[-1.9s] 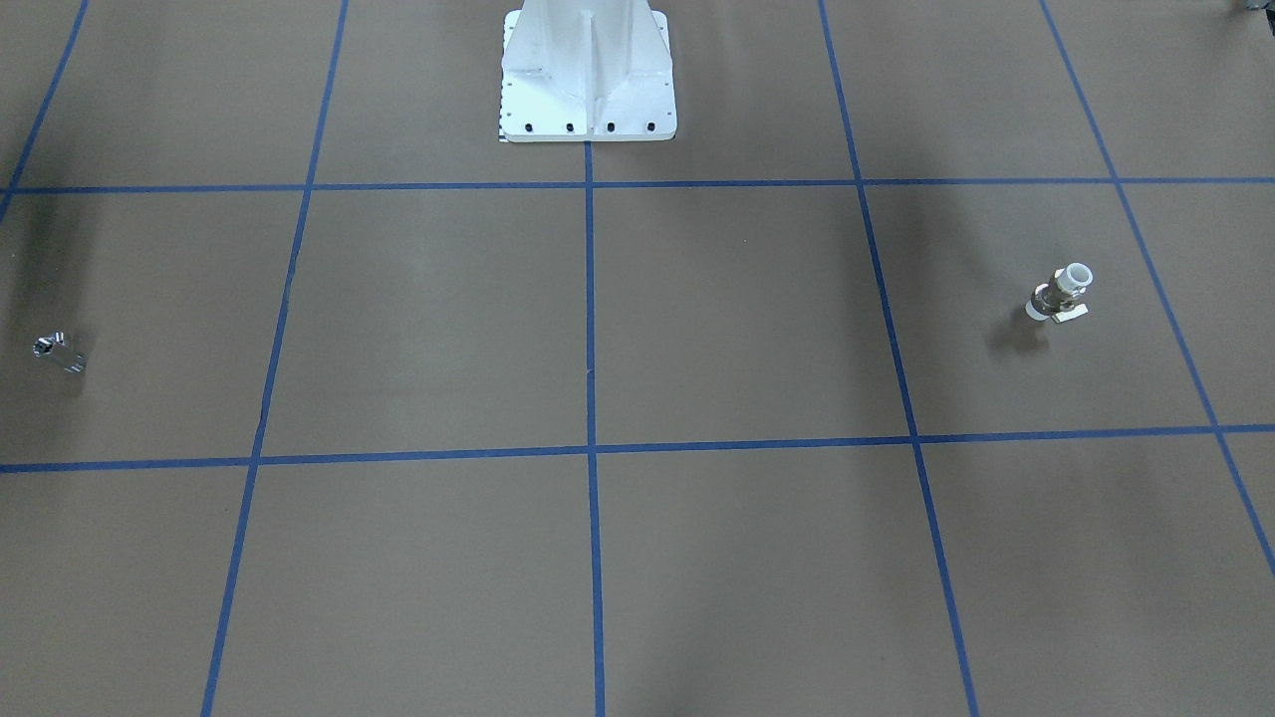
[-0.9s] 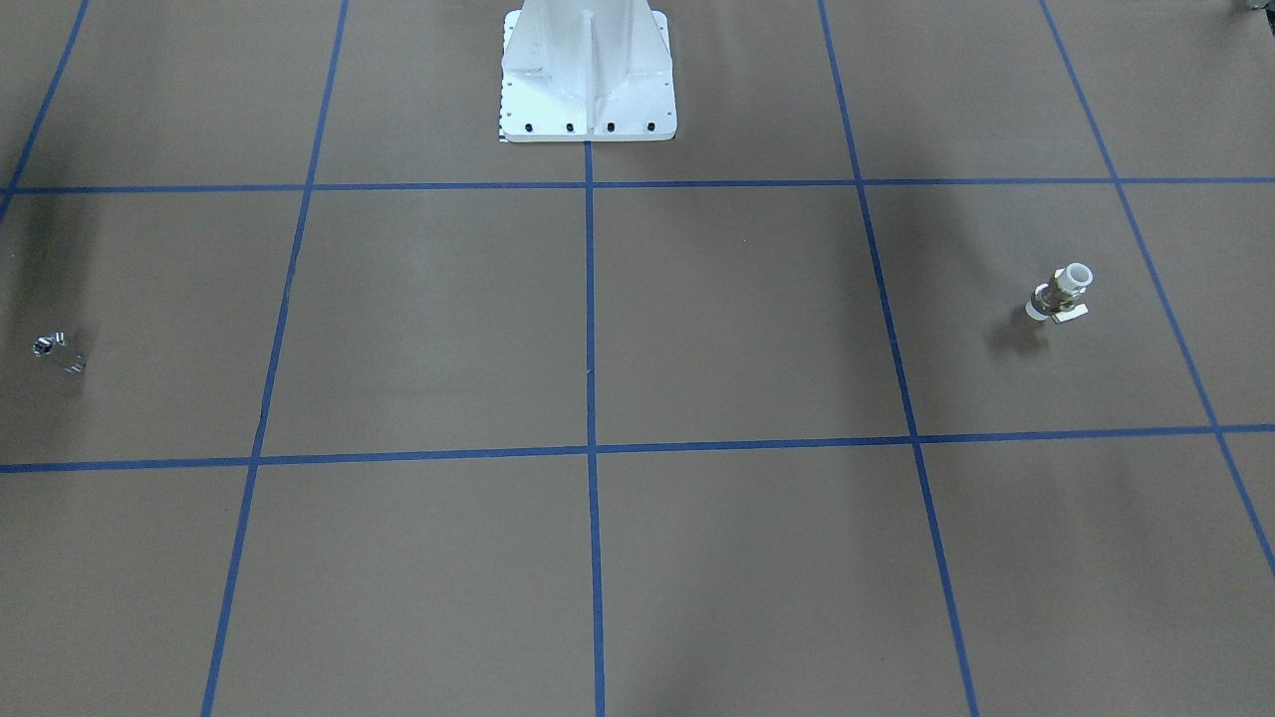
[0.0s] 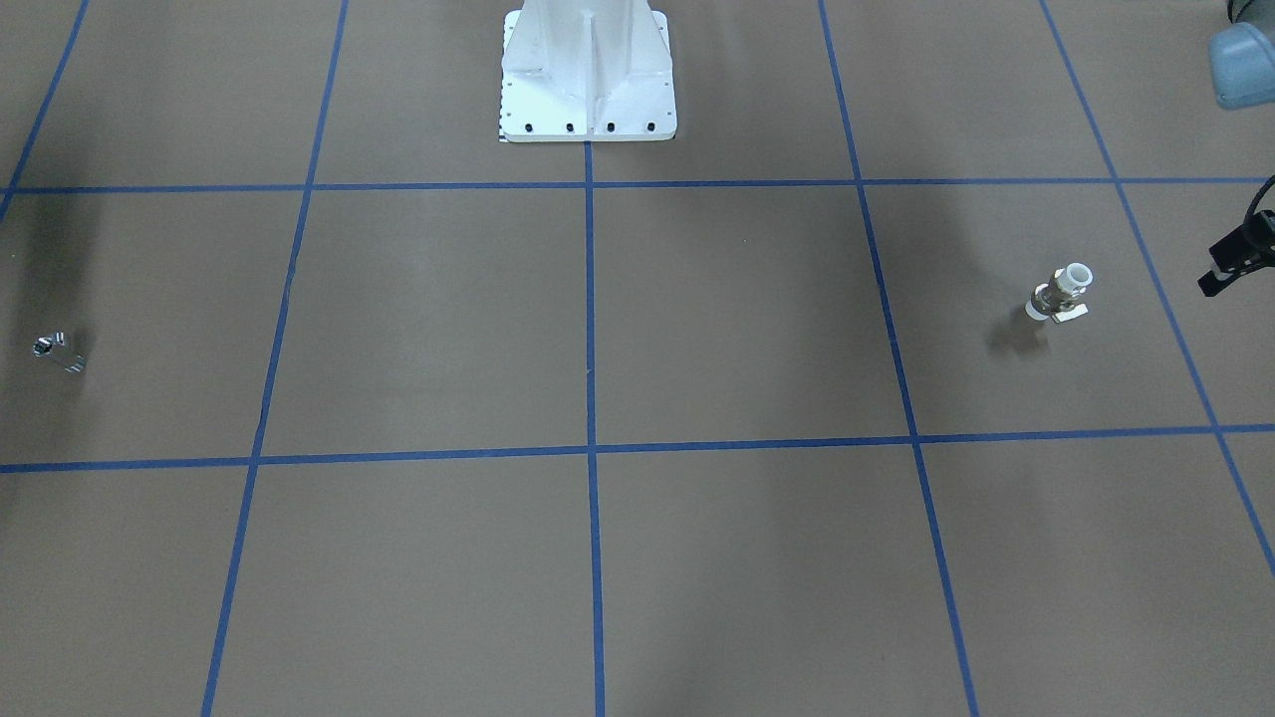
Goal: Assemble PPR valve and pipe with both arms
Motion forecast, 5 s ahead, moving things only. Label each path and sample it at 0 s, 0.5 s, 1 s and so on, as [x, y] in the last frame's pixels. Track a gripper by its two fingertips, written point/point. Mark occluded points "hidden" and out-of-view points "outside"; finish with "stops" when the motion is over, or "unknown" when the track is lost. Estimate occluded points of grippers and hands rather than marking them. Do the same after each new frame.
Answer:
white PPR valve: [1060, 295] [1060, 295] [1060, 295] [1060, 295] [1060, 295] [1060, 295] [1060, 295] [1060, 295] [1059, 295] [1058, 295] [1019, 304]
robot's left gripper: outside/[1211, 292] [1184, 291]/[1120, 303] [1143, 287]/[1081, 304] [1126, 275]/[1067, 292] [1102, 274]/[1043, 290] [1101, 283]/[1042, 299] [1098, 288]/[1042, 303] [1092, 288]/[1045, 301] [1086, 290]/[1048, 300] [1079, 291]/[1051, 299] [1066, 287]/[1037, 294]

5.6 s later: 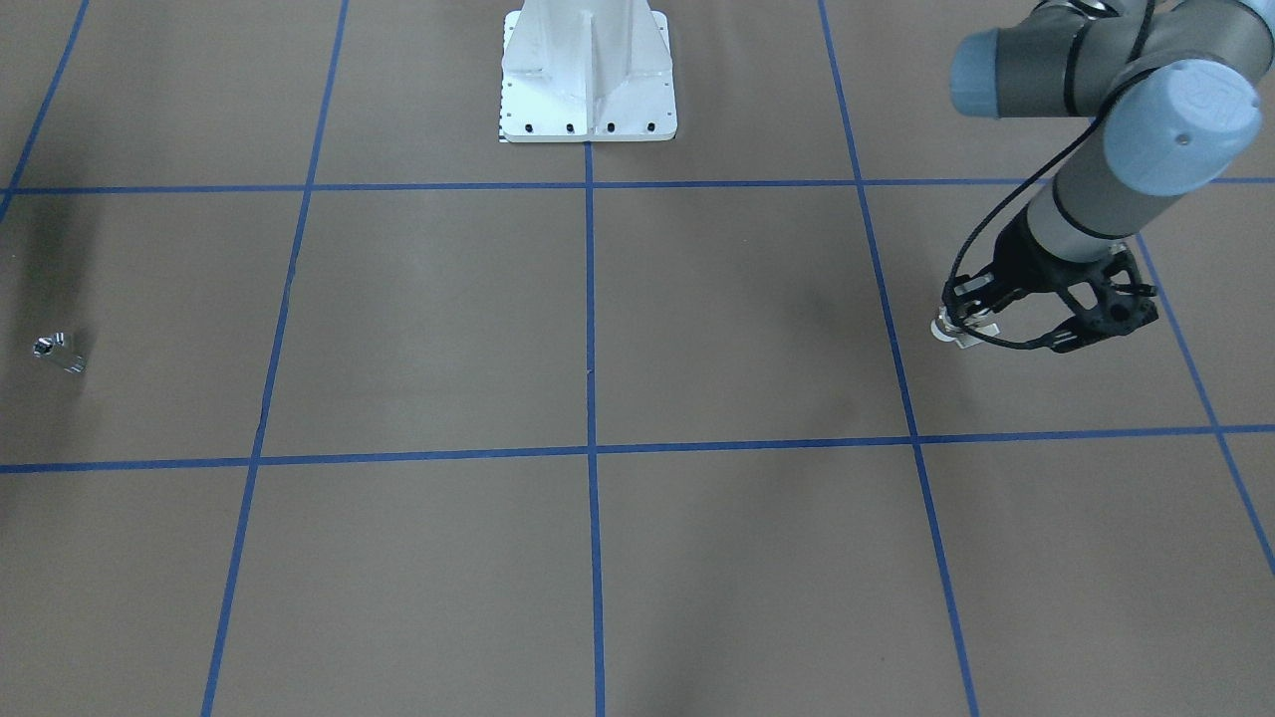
white PPR valve: [964, 317] [845, 356] [748, 384] [685, 394] [622, 403] [599, 405] [596, 402] stops
robot's left gripper: [987, 308]/[953, 319] [852, 345]/[816, 359] [714, 395]/[679, 410] [635, 399]/[600, 414] [621, 403]/[587, 417] [612, 400]/[578, 413] [612, 399]/[578, 412] [610, 399]/[576, 411] [604, 395]/[571, 408] [609, 396]/[576, 409] [622, 383]/[552, 410]

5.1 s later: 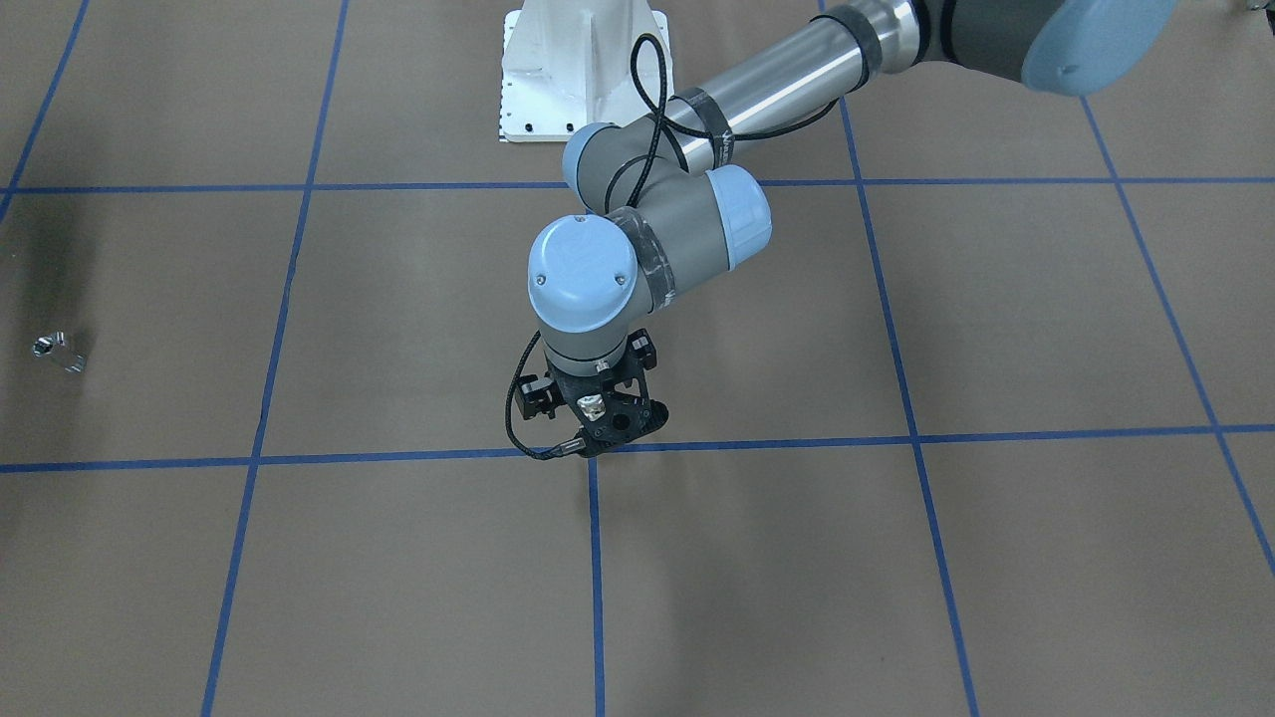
robot's left gripper: [621, 383]/[551, 409] [635, 381]/[559, 410] [706, 383]/[628, 409] [718, 384]/[639, 409] [720, 384]/[641, 409] [728, 382]/[650, 406] stops
robot's right gripper: outside outside outside [35, 349]/outside [60, 350]/outside [72, 347]/outside [90, 341]/[17, 357] [85, 342]/[21, 357] [79, 347]/[33, 358] [78, 350]/[37, 359] [73, 353]/[48, 359]

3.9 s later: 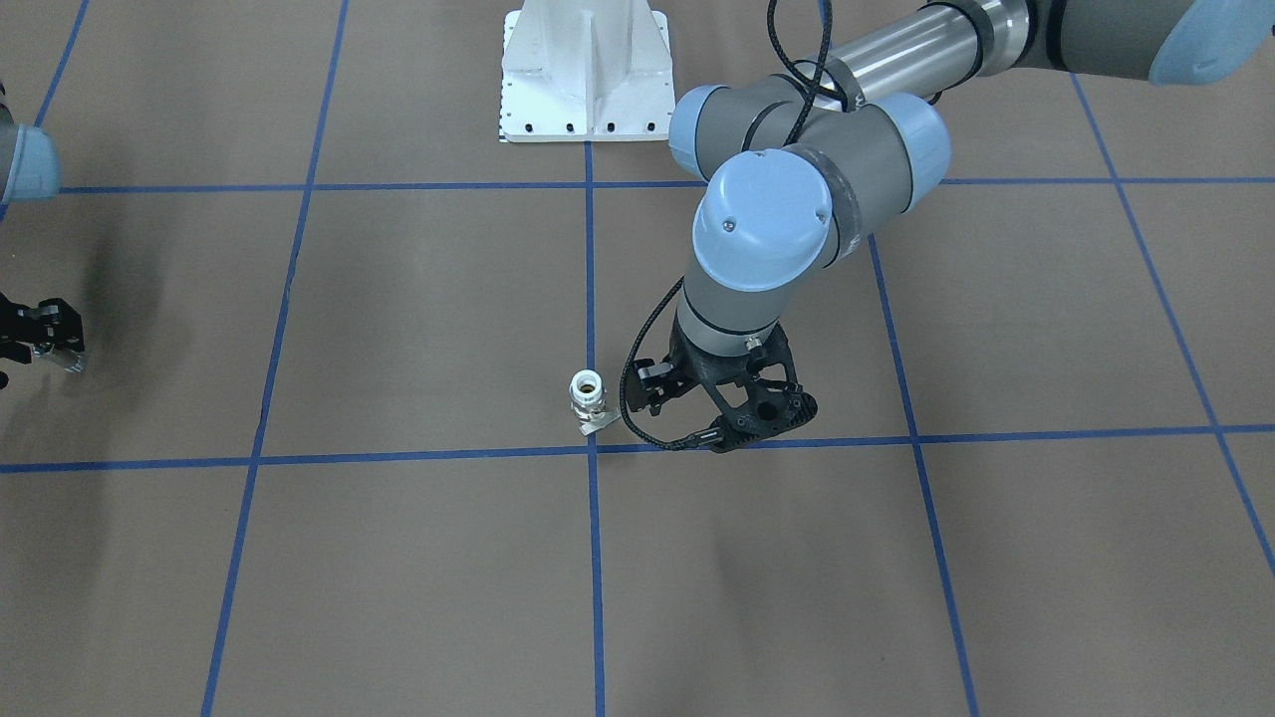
small metal pipe fitting: [58, 353] [53, 355] [49, 358] [78, 364] [188, 376] [308, 388] [480, 398] hidden hidden hidden hidden
robot's left gripper: [732, 381]/[654, 405] [735, 382]/[657, 406] [734, 380]/[656, 405] [737, 379]/[659, 403] [876, 400]/[794, 410] [1008, 389]/[923, 384] [1021, 384]/[937, 379] stops
robot's right gripper: [80, 346]/[32, 357] [78, 350]/[37, 359] [73, 352]/[47, 358] [45, 361]/[17, 366] [87, 395]/[55, 398] [320, 384]/[292, 383] [493, 398]/[466, 395] [579, 379]/[551, 375] [606, 378]/[579, 374] stops

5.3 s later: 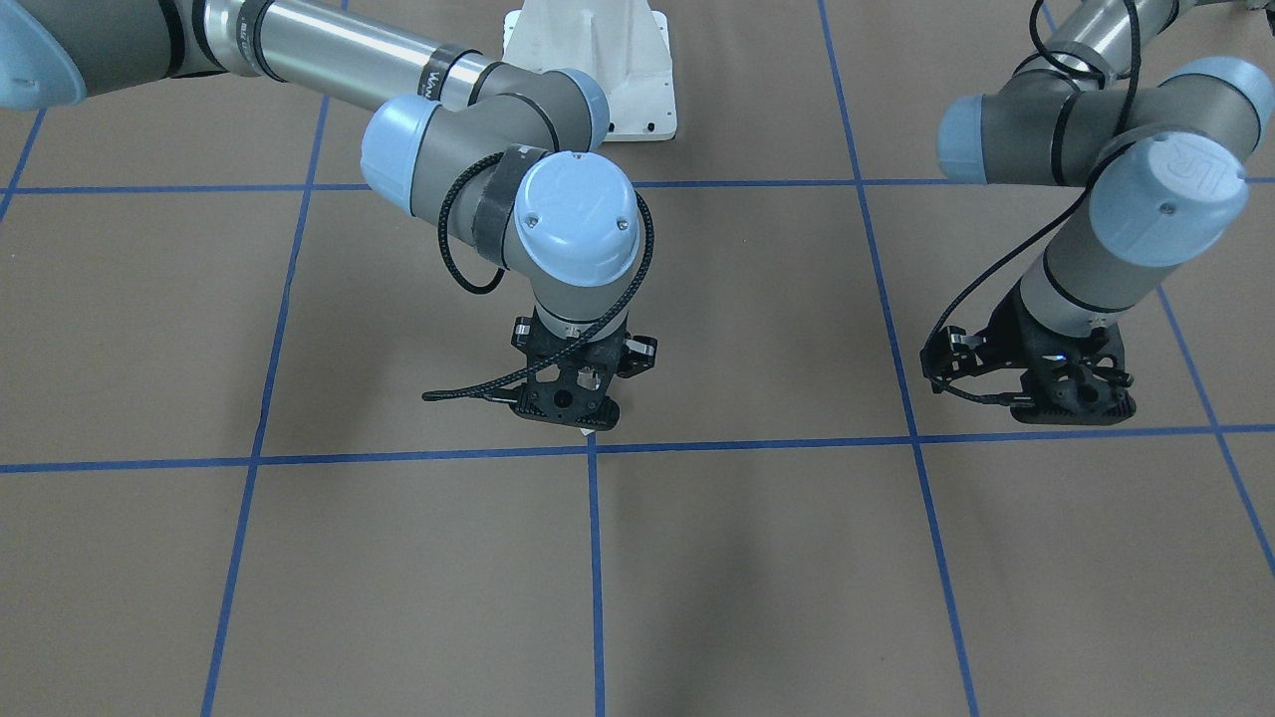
robot's right gripper: [597, 378]/[570, 374] [594, 378]/[567, 374] [595, 377]/[569, 373] [597, 375]/[571, 372] [596, 376]/[570, 373] [593, 377]/[567, 374] [593, 378]/[567, 375] [594, 380]/[568, 377] [595, 387]/[569, 384] [596, 388]/[569, 385] [622, 385]/[549, 377]

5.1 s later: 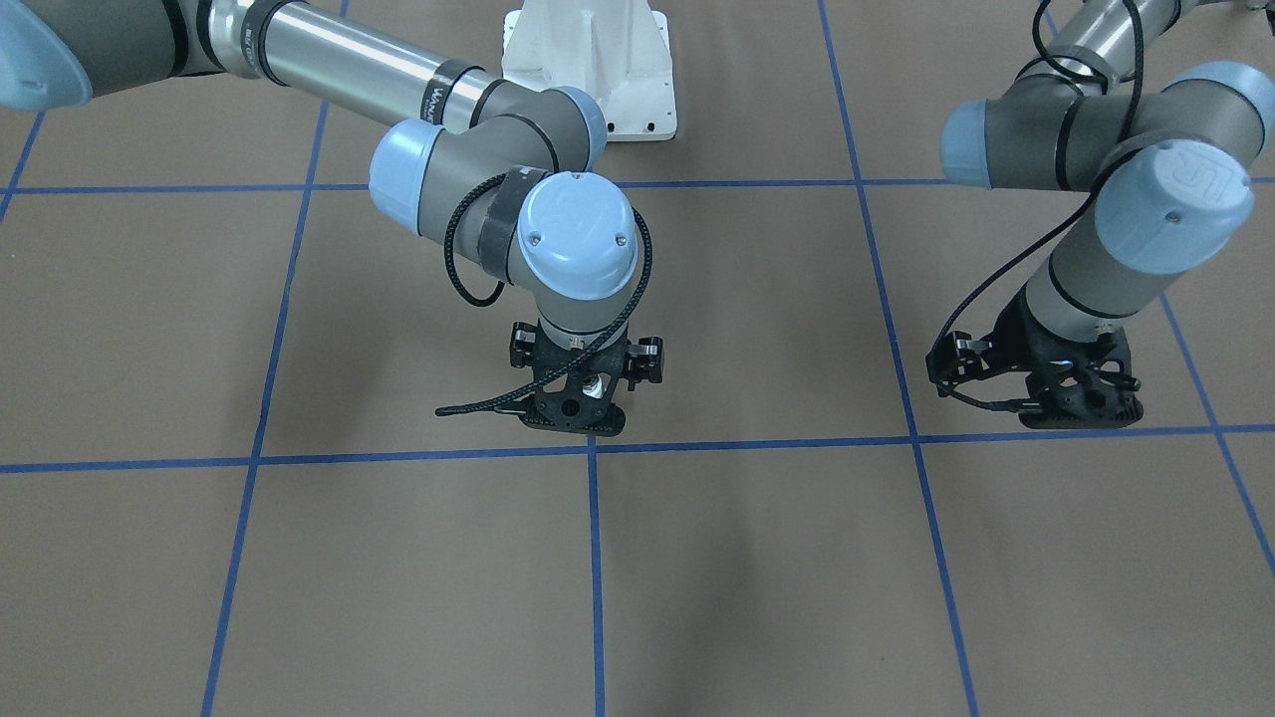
robot's left gripper: [1025, 391]/[942, 390] [1038, 391]/[953, 390] [1146, 387]/[1057, 384] outside/[1226, 354] outside outside outside outside stops
robot's right gripper: [626, 385]/[547, 376] [607, 387]/[522, 379] [360, 387]/[262, 390] [26, 393]/outside outside outside outside outside outside outside outside

